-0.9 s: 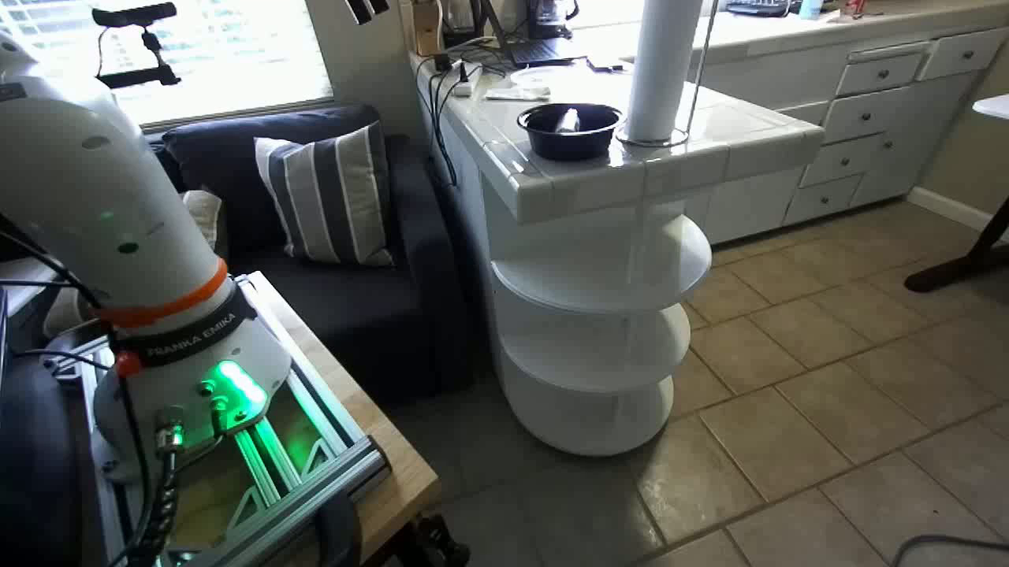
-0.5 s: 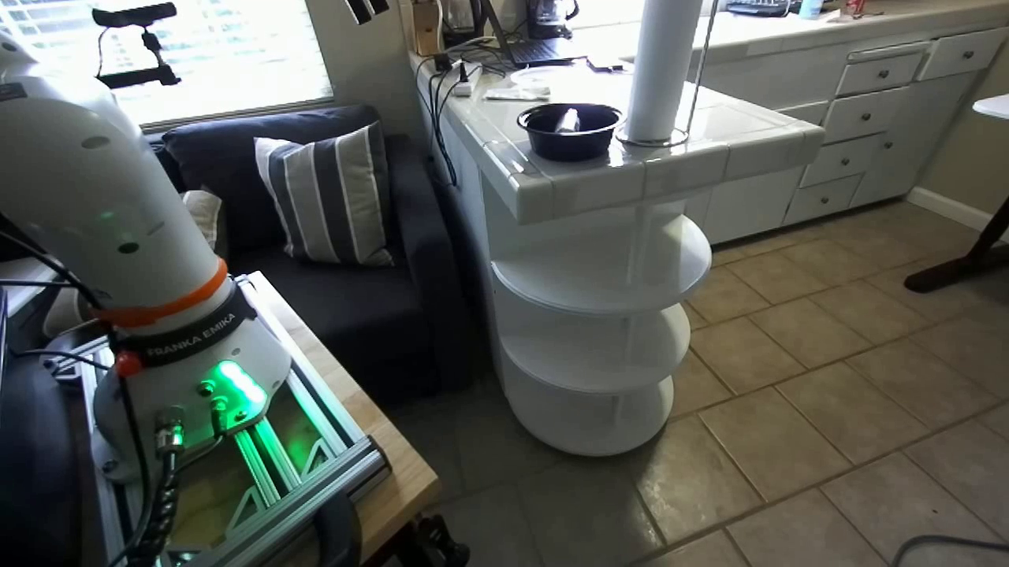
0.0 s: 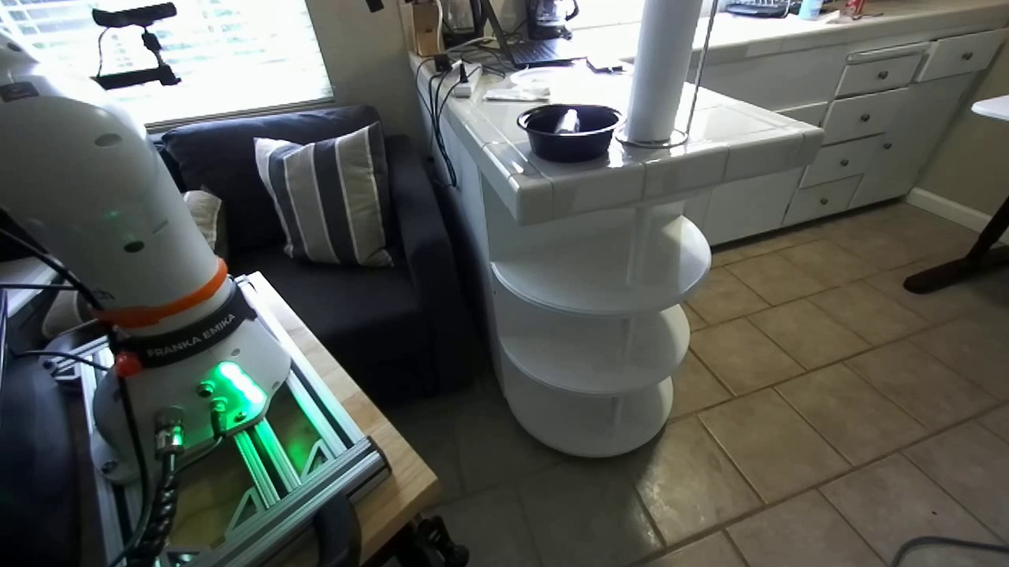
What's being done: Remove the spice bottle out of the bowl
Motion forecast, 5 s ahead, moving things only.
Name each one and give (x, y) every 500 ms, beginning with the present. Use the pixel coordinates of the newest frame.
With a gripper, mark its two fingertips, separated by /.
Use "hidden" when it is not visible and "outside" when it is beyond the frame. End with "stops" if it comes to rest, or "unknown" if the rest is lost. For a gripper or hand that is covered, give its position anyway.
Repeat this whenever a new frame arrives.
gripper: outside/(381, 9) (491, 19)/(438, 23) (537, 47)/(477, 50) (562, 50)/(503, 55) (562, 49)/(503, 55) (569, 60)/(513, 63) (586, 86)/(534, 89) (590, 103)/(541, 106) (593, 114)/(556, 117) (588, 121)/(559, 123) (584, 129)/(558, 130)

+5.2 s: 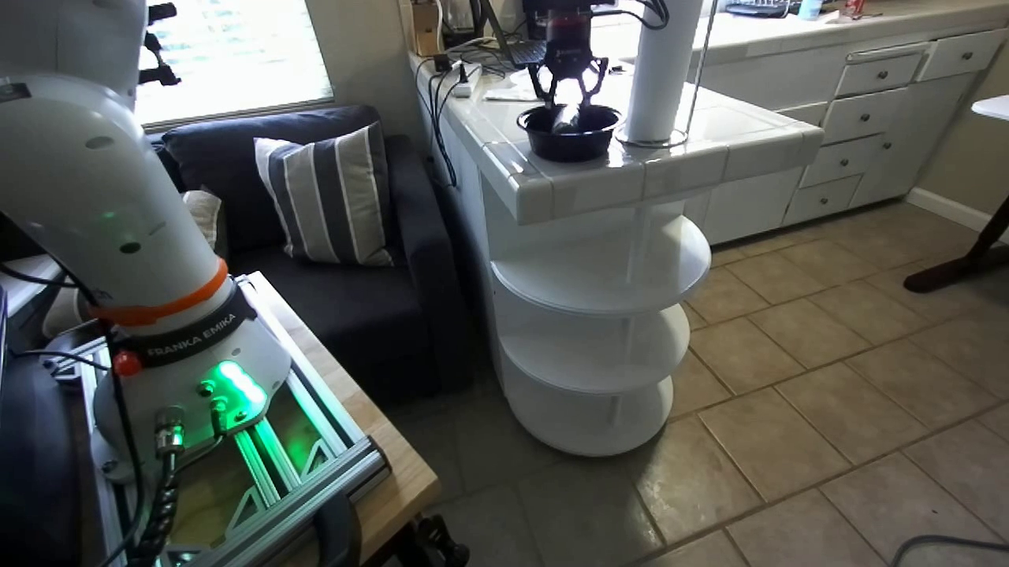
spice bottle with dark cap: (566, 121) (553, 48) (540, 37) (524, 48) (513, 65) (514, 81) (511, 79) (507, 76) (505, 75) (508, 81) (511, 86)
gripper: (583, 121)/(558, 123) (572, 54)/(545, 58) (557, 32)/(533, 36) (534, 41)/(512, 42) (523, 67)/(503, 67) (523, 80)/(503, 81) (518, 71)/(498, 72) (515, 68)/(496, 70) (513, 71)/(494, 73) stops

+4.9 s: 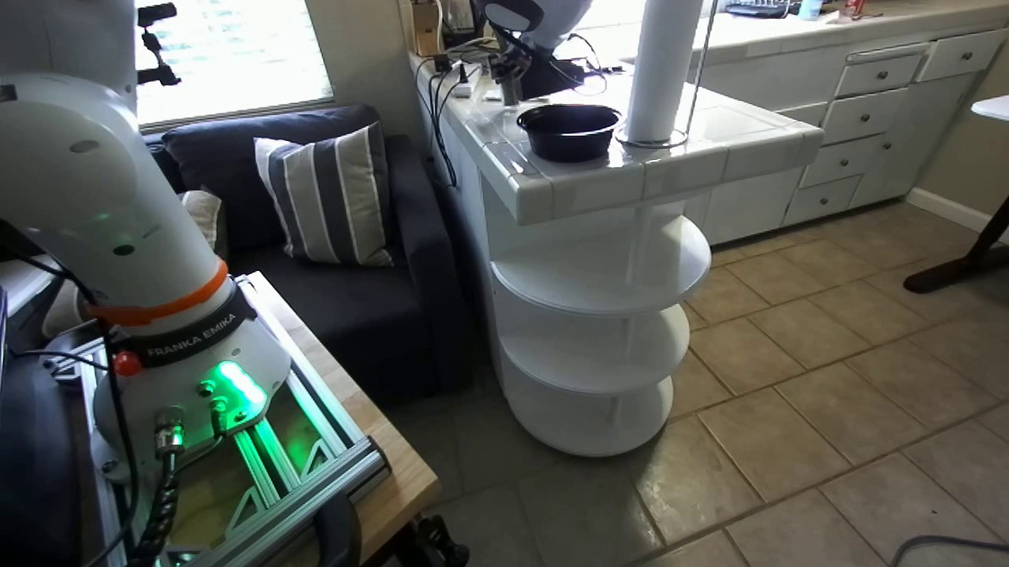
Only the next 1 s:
gripper: (517, 75)/(497, 80) (523, 64)/(488, 72) (537, 32)/(497, 42)

